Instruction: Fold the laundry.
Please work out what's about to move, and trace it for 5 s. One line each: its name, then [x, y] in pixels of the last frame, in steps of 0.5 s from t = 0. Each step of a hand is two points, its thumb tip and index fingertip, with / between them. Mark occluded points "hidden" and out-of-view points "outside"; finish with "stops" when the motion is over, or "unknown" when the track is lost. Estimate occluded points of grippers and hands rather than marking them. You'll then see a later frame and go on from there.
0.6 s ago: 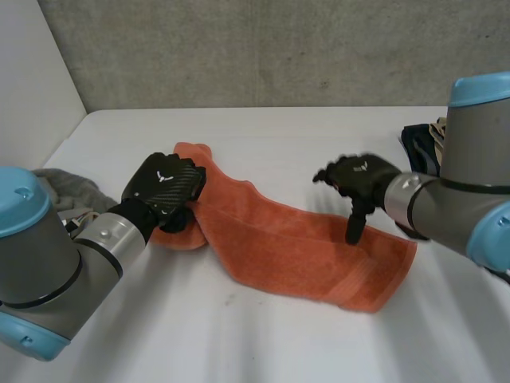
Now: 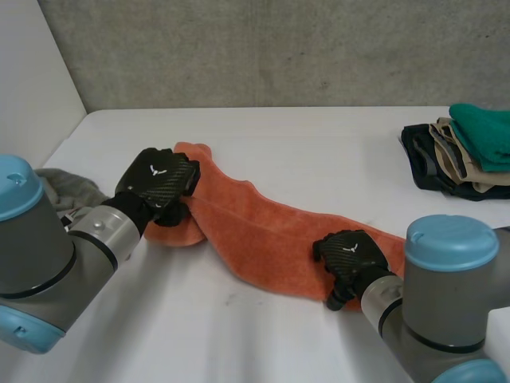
orange towel: [277, 236] [278, 247] [279, 259] [279, 264] [280, 261] [285, 243] [292, 239] [296, 213] [298, 164] [301, 114] [303, 44]
left black robot hand: [185, 210]/[193, 191] [202, 204]/[218, 167] [219, 197]/[243, 143] [210, 268]/[243, 193] [202, 363]/[238, 301] [171, 257]/[186, 231] [151, 217]/[162, 184] [160, 204]/[171, 166] [156, 140]/[163, 111] [151, 75]/[155, 56] [162, 95]/[165, 74]
right black robot hand: [331, 306]/[316, 257] [348, 247]/[338, 193] [364, 187]/[359, 129] [377, 195]/[363, 136] [374, 241]/[352, 204] [412, 189]/[395, 171] [435, 178]/[418, 163] [428, 154]/[414, 140] [437, 89]/[429, 77] [447, 23]/[443, 13] [435, 54]/[430, 34]

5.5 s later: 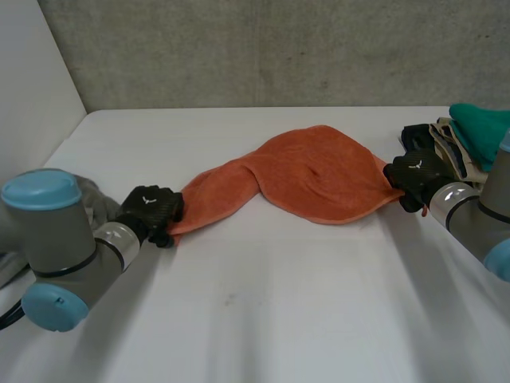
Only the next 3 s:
orange towel: [299, 180] [296, 180] [294, 124] [291, 68] [285, 154] [291, 237] [284, 127]
left black robot hand: [170, 239]/[178, 219] [170, 223]/[178, 205] [138, 124]/[143, 107] [107, 24]/[108, 8] [135, 169]/[139, 152] [130, 268]/[142, 250] outside
right black robot hand: [404, 202]/[391, 183] [402, 207]/[390, 188] outside outside [418, 192]/[405, 176] [451, 236]/[430, 220] outside

